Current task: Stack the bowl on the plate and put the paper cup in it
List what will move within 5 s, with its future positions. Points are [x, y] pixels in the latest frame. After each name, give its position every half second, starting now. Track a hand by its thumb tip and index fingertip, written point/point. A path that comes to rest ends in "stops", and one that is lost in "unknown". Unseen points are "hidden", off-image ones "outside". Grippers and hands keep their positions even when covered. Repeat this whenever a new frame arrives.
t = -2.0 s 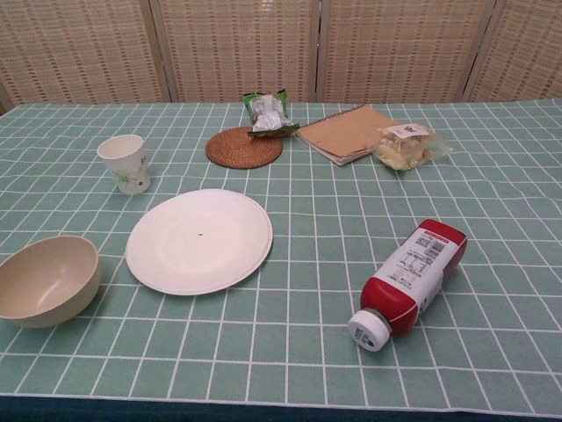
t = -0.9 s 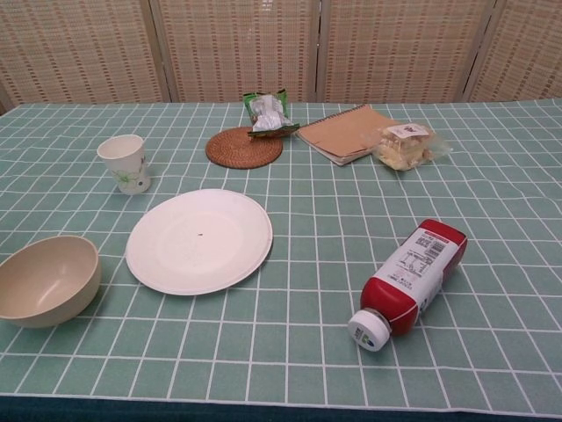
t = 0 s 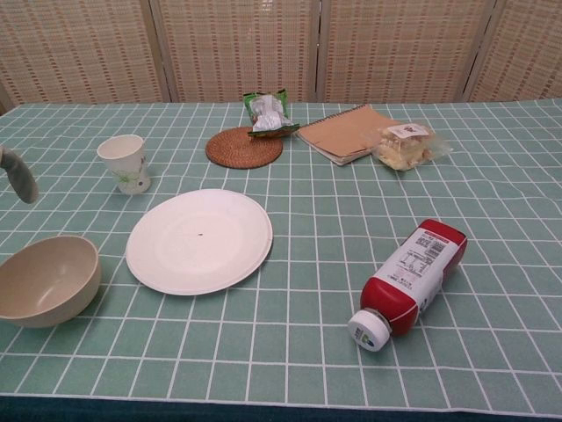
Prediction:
beige bowl: [47, 281] [47, 281] [47, 281] [52, 276] [62, 276] [90, 218] [168, 203] [218, 220] [205, 220] [203, 222] [202, 223]
left robot hand: [0, 246]/[32, 201] [0, 303]/[27, 262] [0, 321]/[34, 293] [0, 311]/[17, 301] [11, 304]/[16, 300] [40, 237]/[43, 234] [122, 220]/[126, 215] [175, 233]/[179, 229] [167, 228]/[178, 224] [114, 196]/[151, 173] [84, 168]/[125, 126]

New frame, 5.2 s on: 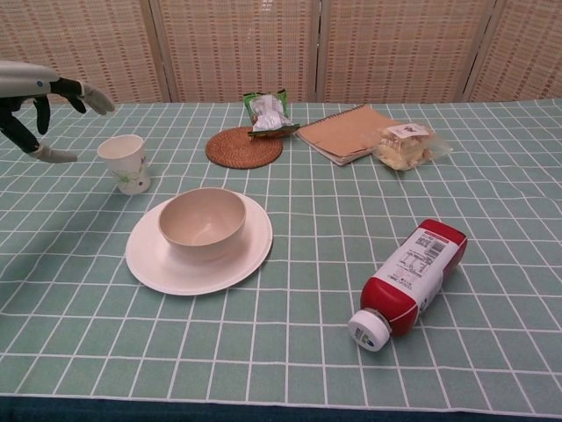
white patterned paper cup: [126, 164] [126, 164] [126, 164] [126, 164] [126, 163] [129, 161] [157, 156] [198, 176] [198, 197] [199, 215] [199, 215]
left robot hand: [77, 158]/[114, 109] [98, 159]/[139, 104] [110, 169]/[152, 119] [114, 173]/[147, 138] [117, 170]/[144, 140] [120, 166]/[144, 137] [143, 164]/[177, 135] [182, 183]/[220, 156] [178, 207]/[227, 179] [156, 193]/[224, 133] [40, 147]/[84, 83]

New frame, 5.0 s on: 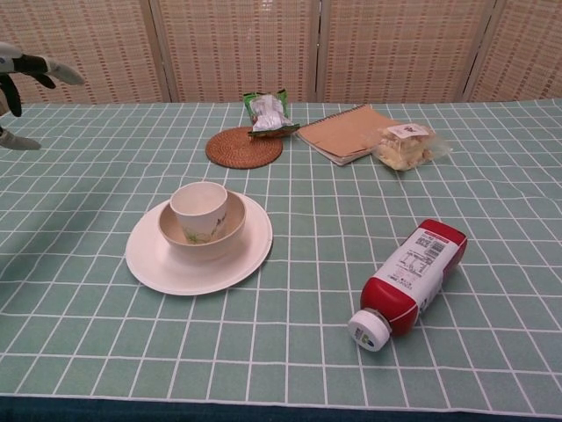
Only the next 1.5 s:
robot's left hand: [63, 109] outside outside unknown

